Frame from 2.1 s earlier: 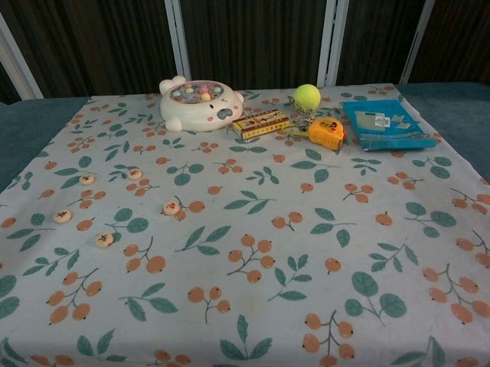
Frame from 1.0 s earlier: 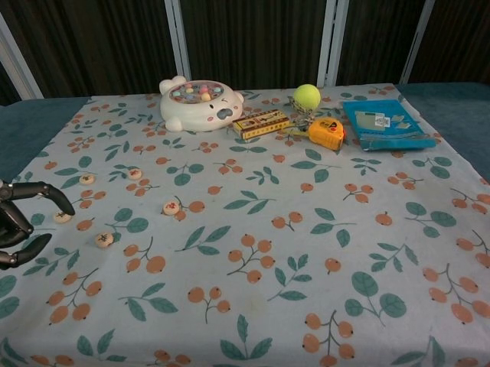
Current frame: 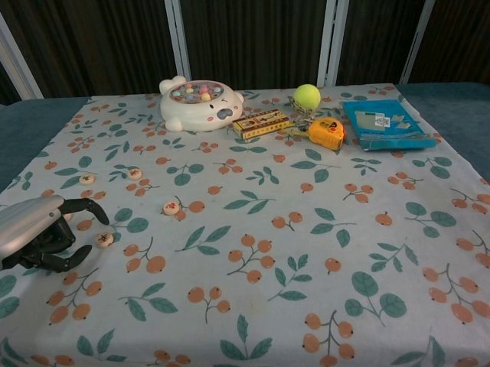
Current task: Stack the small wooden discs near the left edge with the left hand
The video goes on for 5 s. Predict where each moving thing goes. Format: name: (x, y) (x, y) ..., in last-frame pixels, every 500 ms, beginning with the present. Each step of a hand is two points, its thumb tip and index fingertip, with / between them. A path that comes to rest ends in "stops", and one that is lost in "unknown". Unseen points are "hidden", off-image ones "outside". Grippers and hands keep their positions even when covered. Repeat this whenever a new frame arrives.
wooden disc with black character: (104, 239) (104, 239) (104, 239) (104, 239) (85, 218) (58, 195) (58, 207) (58, 209) (60, 211) stops
left robot hand: (90, 247)/(108, 223) (94, 250)/(111, 228) (99, 249)/(112, 232) (101, 248)/(114, 232) (83, 226)/(94, 211) (56, 204)/(66, 190) (55, 215)/(66, 202) (55, 217)/(66, 204) (56, 216)/(67, 203) (57, 212)/(69, 199) (79, 204)/(91, 187)

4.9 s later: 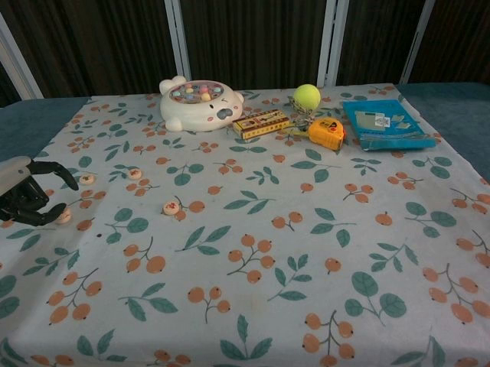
wooden disc with red character: (171, 208) (171, 208) (171, 208) (171, 208) (170, 210) (176, 214) (177, 215) (176, 216) (172, 209) (96, 182) (76, 192)
left robot hand: (64, 205)/(77, 189) (136, 201)/(149, 181) (158, 212)/(168, 193) (165, 216)/(175, 197) (164, 217)/(171, 203) (169, 220)/(175, 206) (173, 224)/(182, 209) (175, 225)/(183, 211) (171, 217)/(180, 203) (94, 190)/(103, 177) (74, 199)/(83, 187)

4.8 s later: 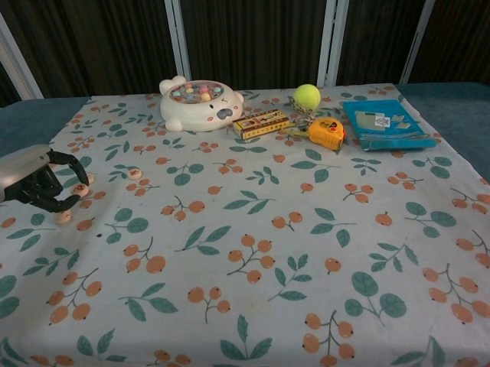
wooden disc with red character: (80, 190) (70, 196) (66, 201) (60, 204) stops
left robot hand: (78, 197)/(87, 184) (69, 203)/(78, 190) (64, 208)/(73, 195) (58, 211)/(67, 198) (58, 213)/(68, 201) (57, 212)/(69, 196) (61, 172)/(73, 156) (80, 161)/(88, 146) (85, 176)/(92, 161) (85, 185)/(90, 171) (87, 186)/(92, 174)

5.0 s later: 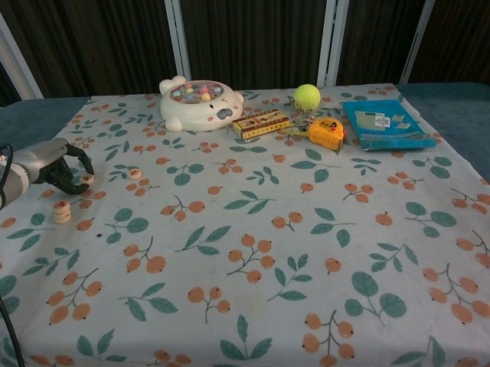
wooden disc with black character: (87, 180) (86, 181) (87, 167) (76, 181) (62, 192) (60, 196) (60, 200) stops
left robot hand: (87, 186)/(92, 174) (88, 187)/(91, 176) (89, 173)/(92, 161) (75, 188)/(83, 176) (61, 199)/(70, 187) (59, 203)/(68, 190) (57, 206)/(68, 191) (74, 179)/(85, 160) (104, 162)/(112, 145) (128, 171)/(134, 155) (135, 179)/(141, 165)

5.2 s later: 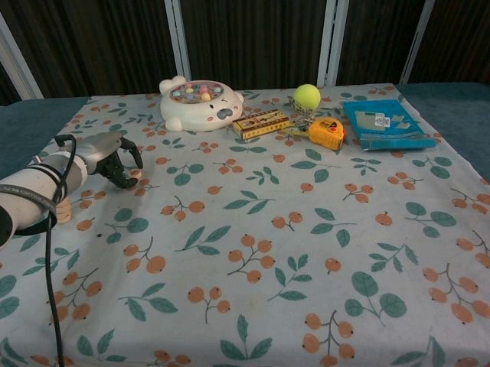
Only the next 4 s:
wooden disc with red character: (134, 174) (133, 175) (133, 173) (118, 168) (83, 171) (64, 183) (59, 189) (56, 193) (59, 195)
left robot hand: (136, 180)/(141, 167) (136, 182)/(139, 170) (135, 179)/(137, 168) (118, 175)/(123, 162) (82, 178)/(90, 165) (64, 190)/(72, 177) (57, 196)/(66, 183) (54, 200)/(65, 187) (54, 199)/(67, 183)

